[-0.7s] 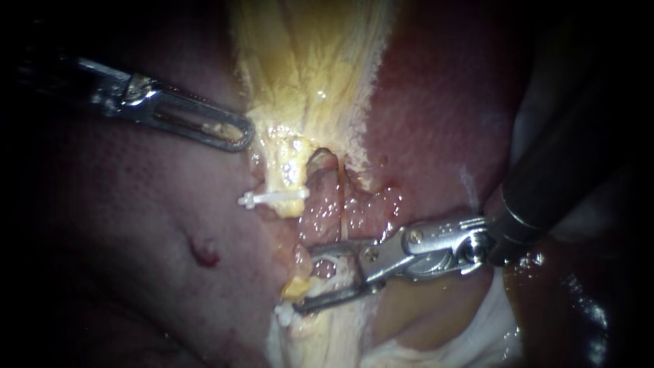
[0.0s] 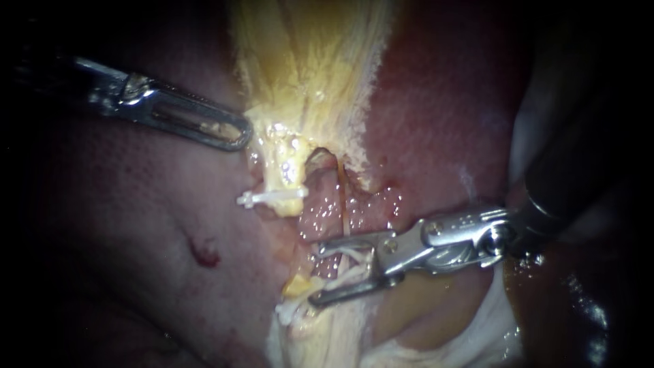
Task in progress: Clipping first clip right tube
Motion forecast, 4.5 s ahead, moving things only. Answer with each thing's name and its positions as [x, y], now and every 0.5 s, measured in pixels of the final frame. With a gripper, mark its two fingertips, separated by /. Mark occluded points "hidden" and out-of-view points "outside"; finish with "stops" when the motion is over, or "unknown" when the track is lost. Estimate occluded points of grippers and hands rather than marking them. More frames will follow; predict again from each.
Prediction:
white surgical clip: [346, 269] [356, 258] [365, 248] [362, 246] [342, 255] [339, 260] [340, 276] [335, 282] [331, 280] [327, 279]
right gripper: [313, 248]/[311, 301] [324, 237]/[321, 290] [335, 226]/[331, 279] [331, 225]/[328, 277] [311, 235]/[310, 287] [308, 241]/[307, 292] [305, 259]/[307, 311] [295, 266]/[304, 316] [291, 270]/[298, 306] [287, 273]/[292, 296]

